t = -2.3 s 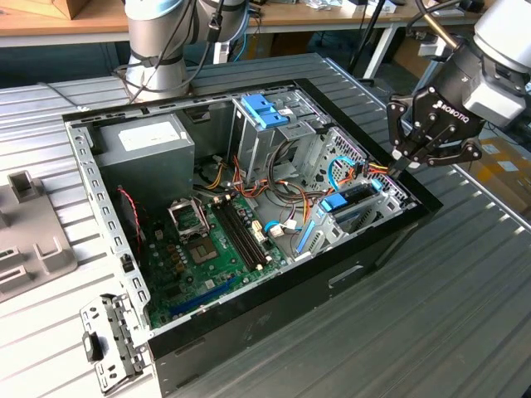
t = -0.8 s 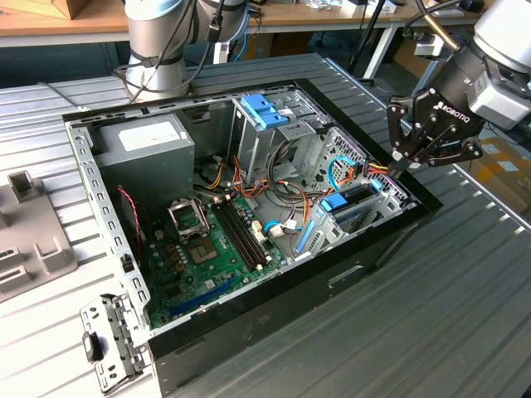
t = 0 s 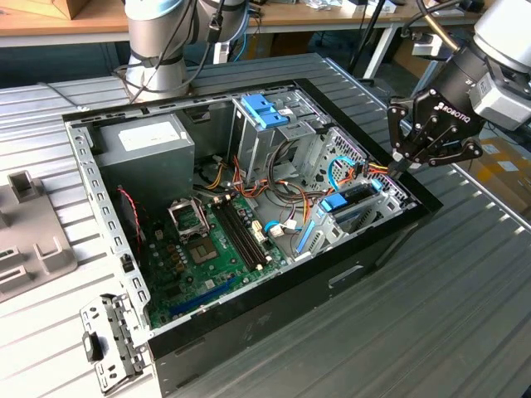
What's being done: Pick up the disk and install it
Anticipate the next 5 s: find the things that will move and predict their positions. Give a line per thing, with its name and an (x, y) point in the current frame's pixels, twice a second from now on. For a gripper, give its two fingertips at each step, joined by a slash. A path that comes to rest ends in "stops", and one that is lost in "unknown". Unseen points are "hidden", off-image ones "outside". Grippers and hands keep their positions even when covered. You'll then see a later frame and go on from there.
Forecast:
gripper: (396, 169)/(396, 169) (396, 169)/(396, 169) (396, 169)/(397, 170) (396, 169)/(397, 170) (403, 169)/(403, 169) (403, 168)/(404, 169) (395, 165)/(412, 171) stops

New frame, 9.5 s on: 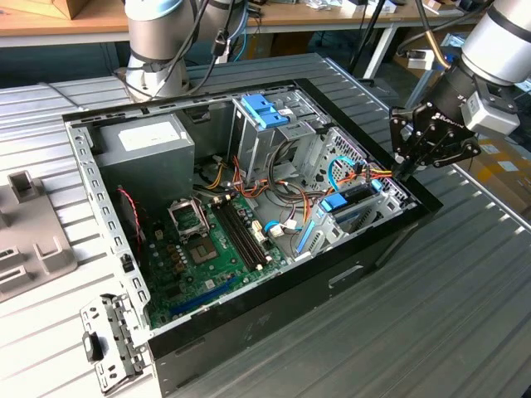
SATA power connector with coloured wires: (383, 174) (383, 174) (383, 171) (382, 166) (381, 165) (379, 165) (378, 165) (377, 165) (376, 166) (373, 167) (371, 168)
gripper: (399, 168)/(405, 170) (399, 168)/(405, 170) (399, 167)/(405, 169) (397, 161)/(402, 163) (395, 160)/(399, 161) (395, 160)/(399, 161) (394, 160)/(398, 161) (392, 161)/(396, 162) (390, 162)/(395, 163) stops

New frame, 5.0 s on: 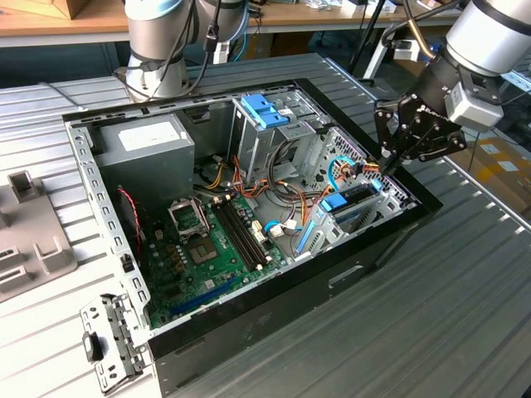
SATA power connector with coloured wires: (371, 168) (369, 169) (366, 170) (364, 170) stops
gripper: (387, 163)/(391, 165) (384, 164)/(389, 166) (382, 165)/(386, 167) (379, 166)/(384, 168) (377, 167)/(382, 169) stops

